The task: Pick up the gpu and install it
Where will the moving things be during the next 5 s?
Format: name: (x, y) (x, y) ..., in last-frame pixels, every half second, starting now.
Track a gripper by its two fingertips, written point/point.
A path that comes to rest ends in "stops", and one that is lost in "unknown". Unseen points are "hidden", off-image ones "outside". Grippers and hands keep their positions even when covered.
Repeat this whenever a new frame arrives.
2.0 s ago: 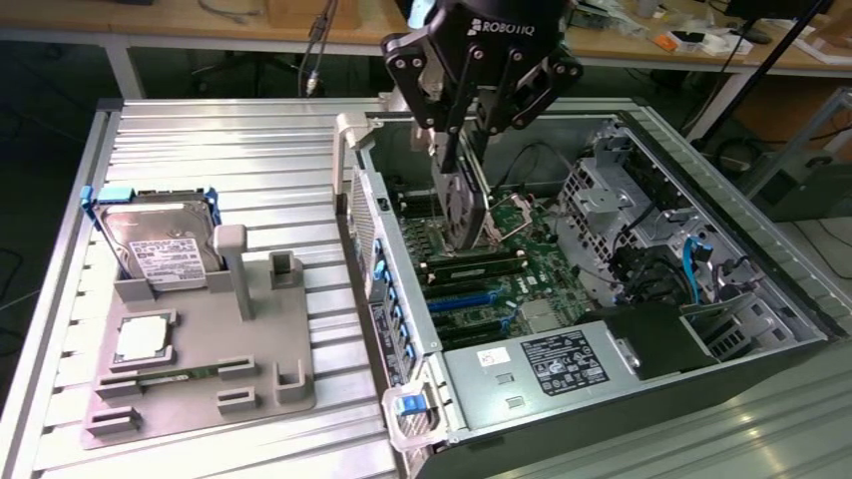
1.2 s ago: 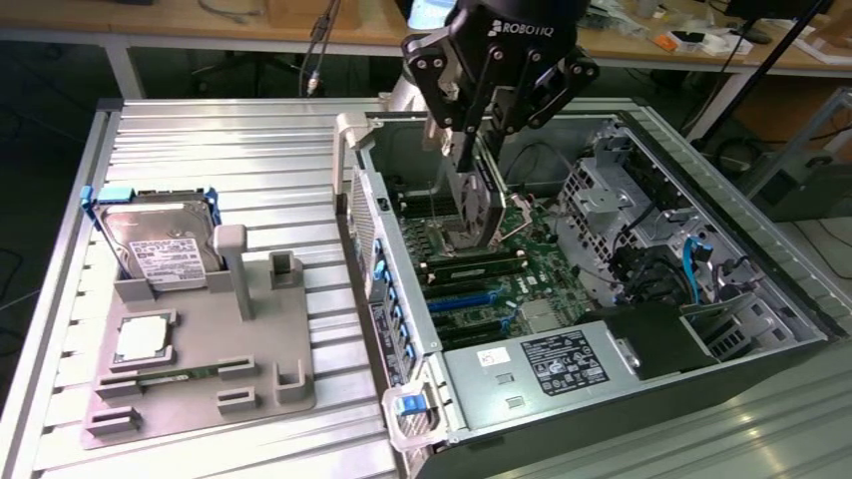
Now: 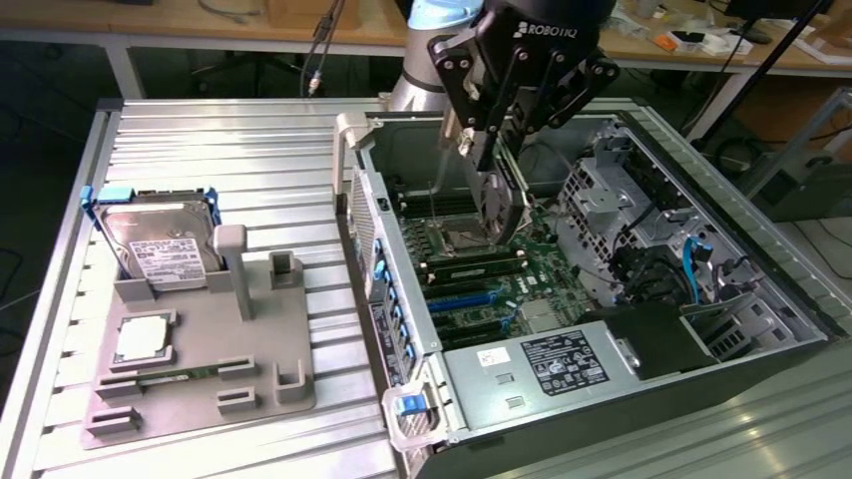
gripper: (500, 162)/(481, 162) (508, 161)/(489, 162) (516, 161)/(497, 161) stops

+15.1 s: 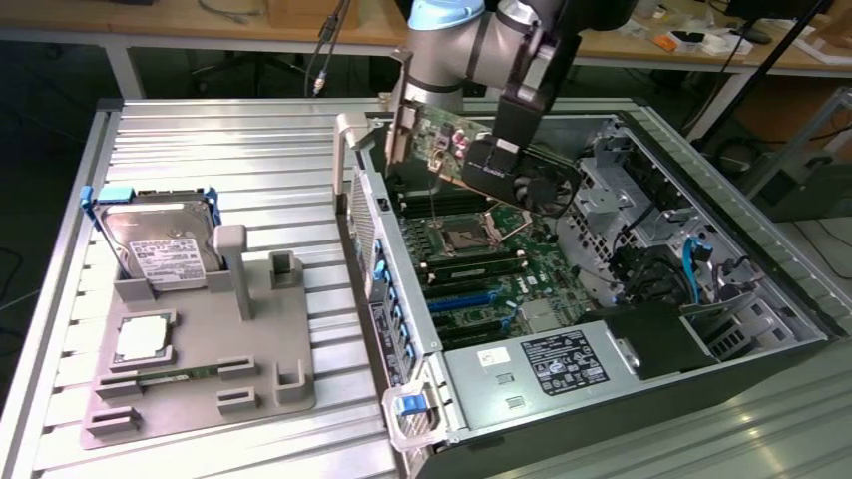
graphics card with black fan: (485, 160) (485, 160) (487, 159) (493, 158) (498, 158) (502, 158) (506, 158) (509, 158) stops
gripper: (506, 153)/(501, 165) (505, 153)/(501, 165) (509, 153)/(505, 165) (515, 152)/(512, 164) (521, 152)/(518, 164) (525, 151)/(523, 164) (529, 151)/(527, 163) (532, 151)/(531, 163) (535, 151)/(534, 163) stops

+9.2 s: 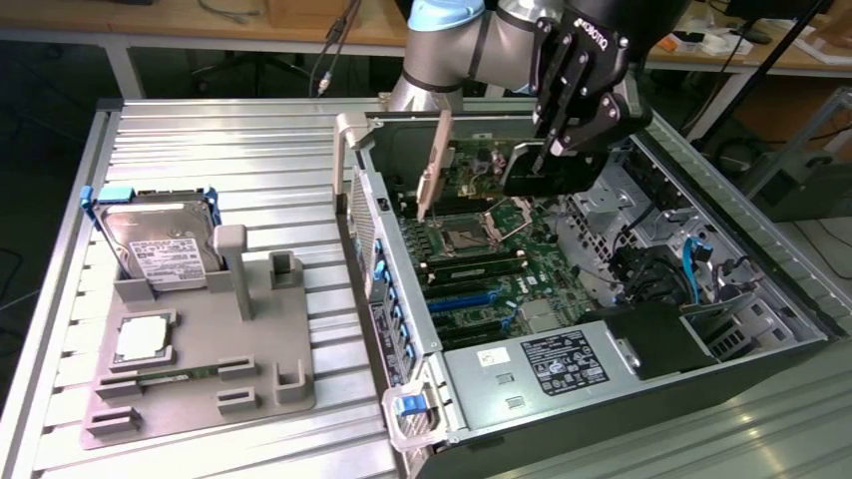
graphics card with black fan: (515, 168) (515, 170) (515, 172) (515, 174) (516, 176) (517, 178) (518, 180) (516, 183) (514, 185) (512, 192) (508, 200)
gripper: (535, 153)/(543, 167) (535, 156)/(542, 169) (534, 159)/(542, 172) (536, 160)/(544, 174) (538, 163)/(545, 176) (538, 164)/(545, 177) (538, 164)/(545, 177) (537, 165)/(545, 178) (535, 169)/(543, 182) (532, 176)/(539, 190) (528, 185)/(535, 198)

